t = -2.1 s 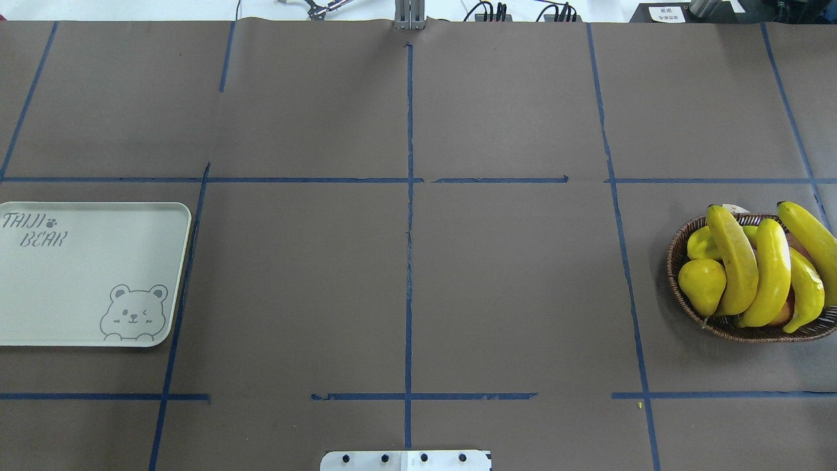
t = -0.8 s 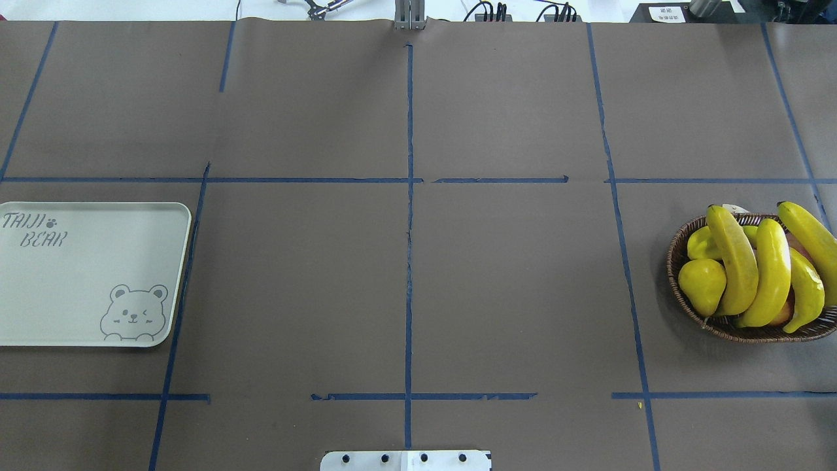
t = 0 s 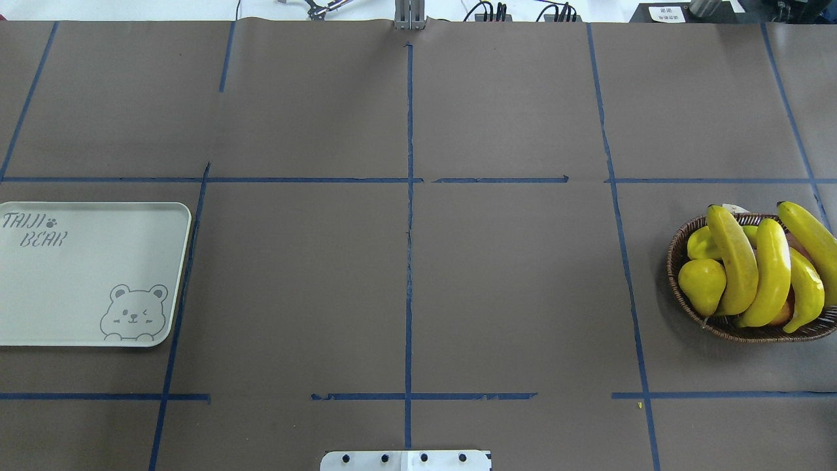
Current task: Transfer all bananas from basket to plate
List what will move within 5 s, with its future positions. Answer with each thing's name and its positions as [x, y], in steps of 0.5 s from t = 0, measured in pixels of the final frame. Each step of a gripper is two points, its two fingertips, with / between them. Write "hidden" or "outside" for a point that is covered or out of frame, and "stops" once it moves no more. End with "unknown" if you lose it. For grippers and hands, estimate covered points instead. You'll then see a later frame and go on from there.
yellow banana: [815, 245] [815, 245] [815, 245] [816, 242] [817, 240] [820, 233] [825, 206] [820, 182] [800, 178] [663, 183] [544, 199]
robot's left gripper: outside outside outside outside outside outside outside outside outside outside outside/[3, 164]
robot's right gripper: outside [831, 272]/outside [824, 279]/outside [827, 284]/outside [826, 285]/outside outside outside outside [808, 218]/[827, 208] [654, 220]/[673, 214] [502, 242]/[524, 241]

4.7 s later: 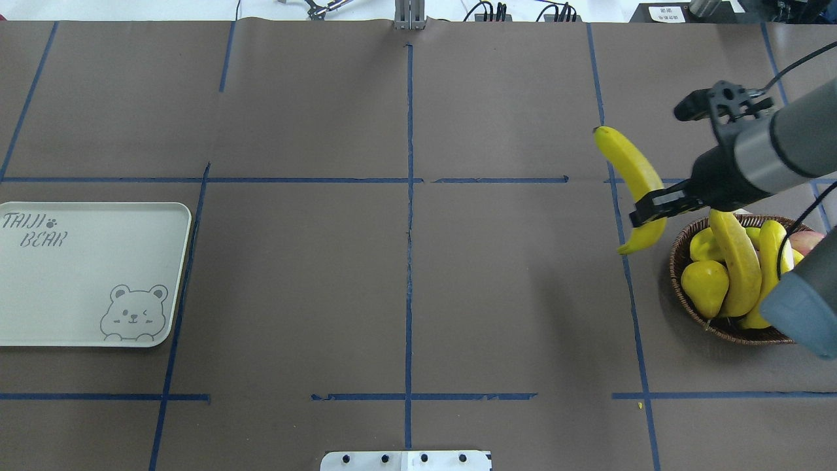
yellow banana: [637, 184] [486, 208] [428, 213] [377, 216] [355, 217] [349, 224] [348, 226] [348, 226] [343, 226] [295, 228] [187, 231]
robot's left gripper: outside [29, 153]/[75, 153] [195, 170]/[240, 158] [256, 184]/[301, 171] [296, 189]/[342, 171] [323, 205]/[369, 188] [337, 209]/[376, 196] [352, 207]/[367, 202] [349, 208]/[365, 202] [314, 209]/[329, 203] [197, 208]/[212, 200]
robot's right gripper: [577, 229]/[597, 226] [460, 251]/[482, 250] [401, 260]/[423, 261] [359, 253]/[381, 255] [336, 253]/[358, 255] [330, 258]/[352, 261] [329, 260]/[351, 263] [328, 259]/[352, 262] [314, 256]/[369, 263] [350, 256]/[404, 264] [406, 239]/[460, 247]

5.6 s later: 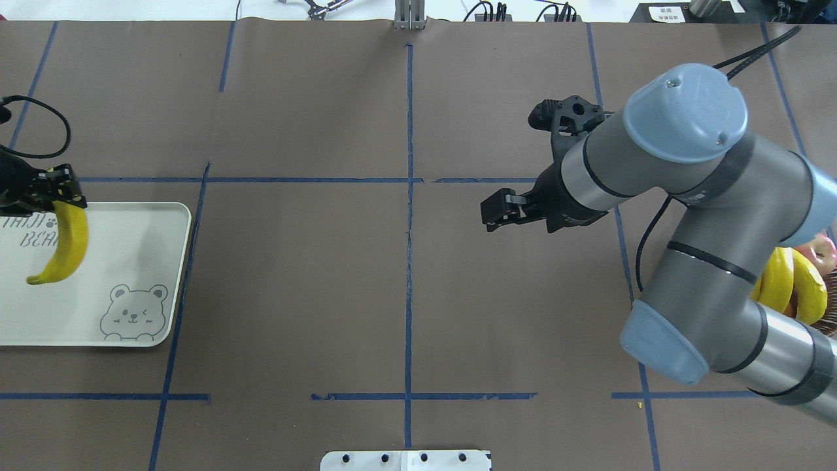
yellow banana: [65, 235] [25, 244] [3, 246] stops
robot's left gripper: [68, 211]/[84, 204] outside/[10, 215] outside outside/[7, 212] outside/[12, 193] stops
robot's right gripper: [490, 226]/[545, 227] [586, 224]/[641, 214] [669, 218]/[722, 202] [710, 233]/[762, 213] [748, 260]/[799, 241] [728, 266]/[775, 253] [726, 275]/[762, 262] [723, 275]/[755, 262] [721, 272]/[749, 261] [722, 271]/[746, 261] [729, 263]/[753, 253]

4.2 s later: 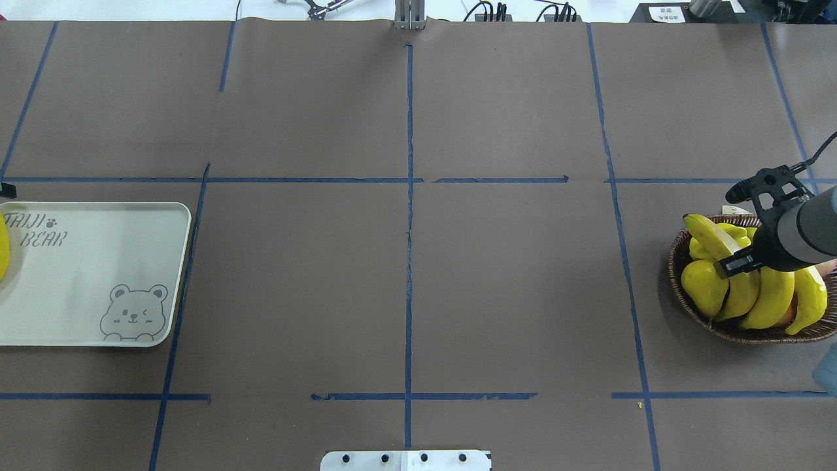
long-stemmed yellow banana: [728, 264] [735, 258] [742, 252] [723, 239] [679, 219] [558, 224] [474, 228] [412, 227] [380, 227] [359, 231] [354, 233]
robot's left gripper: outside/[12, 193] outside/[13, 193] outside/[14, 194] outside/[17, 192] [18, 193]/[56, 172] [110, 164]/[145, 140] [188, 160]/[223, 129] [261, 160]/[295, 123] [313, 180]/[346, 144] [343, 197]/[375, 164] [352, 203]/[380, 174]
robot's right gripper: [721, 272]/[748, 261] [722, 270]/[747, 260] [734, 260]/[759, 250] [730, 236]/[758, 226] [658, 221]/[686, 213] [540, 228]/[567, 224] [461, 239]/[487, 238] [404, 238]/[432, 238] [366, 234]/[395, 234] [348, 238]/[378, 238] [346, 238]/[376, 238]

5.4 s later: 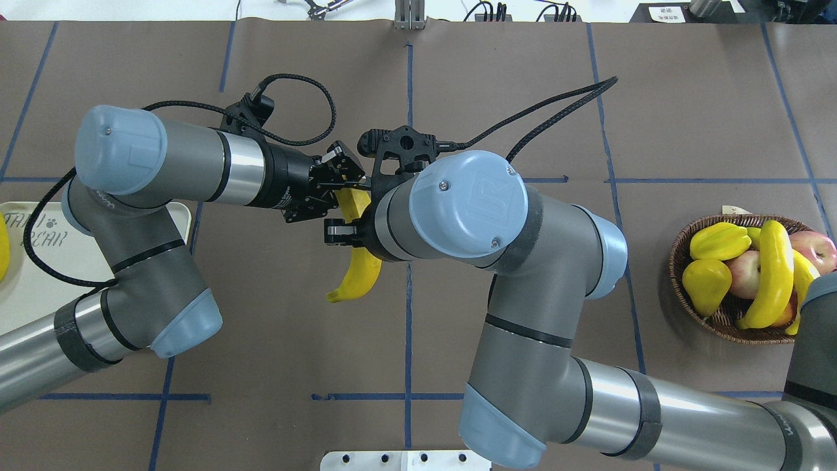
long-stemmed yellow banana: [360, 241] [354, 242] [311, 241] [209, 258] [109, 258] [54, 242] [35, 244] [26, 250] [18, 256] stops
robot's left gripper: [358, 201]/[372, 187] [353, 204]/[368, 190] [309, 205]/[322, 192] [202, 227]/[219, 218] [88, 215]/[107, 208] [49, 204]/[67, 197] outside/[20, 200] outside/[19, 186] outside/[47, 166] [14, 179]/[61, 170] [14, 180]/[61, 171]
robot's right gripper: [343, 239]/[380, 238] [333, 237]/[394, 236] [381, 232]/[440, 233] [464, 223]/[521, 220] [535, 226]/[592, 216] [542, 227]/[598, 217] [543, 228]/[599, 217] [559, 235]/[616, 224] [629, 270]/[685, 254] [712, 292]/[770, 278] [757, 286]/[816, 286]

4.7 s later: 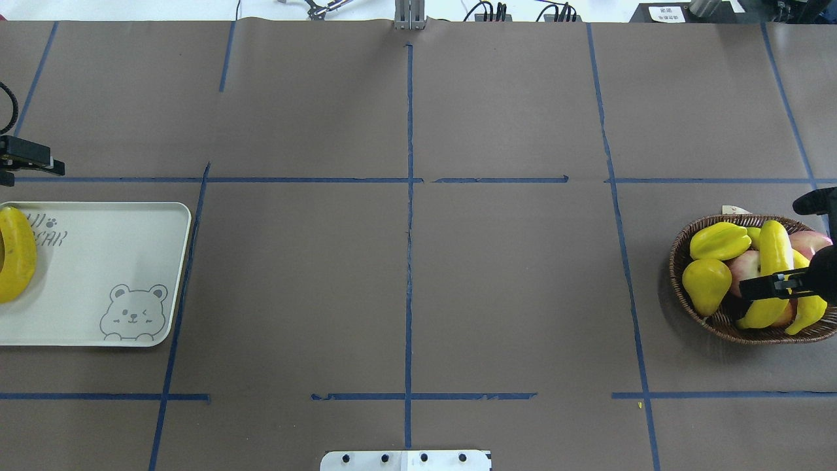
bright yellow banana: [773, 276] [773, 276] [773, 276] [773, 276] [773, 276] [772, 274] [775, 267] [758, 259] [675, 251] [593, 243] [532, 237]
robot's left gripper: [14, 180]/[61, 171] [14, 180]/[61, 171] [14, 181]/[61, 171] [14, 181]/[61, 172] [13, 182]/[60, 173] [13, 182]/[60, 173] [13, 183]/[60, 173] [14, 183]/[61, 174] [42, 192]/[87, 186] [98, 186]/[139, 183] [168, 182]/[208, 171]
robot's right gripper: [742, 292]/[802, 284] [755, 282]/[812, 287] [749, 288]/[802, 296] [749, 295]/[797, 300] [746, 302]/[786, 306] [747, 306]/[784, 309] [754, 301]/[779, 303] [771, 289]/[797, 290] [705, 273]/[729, 273] [604, 261]/[625, 261] [487, 275]/[507, 277]

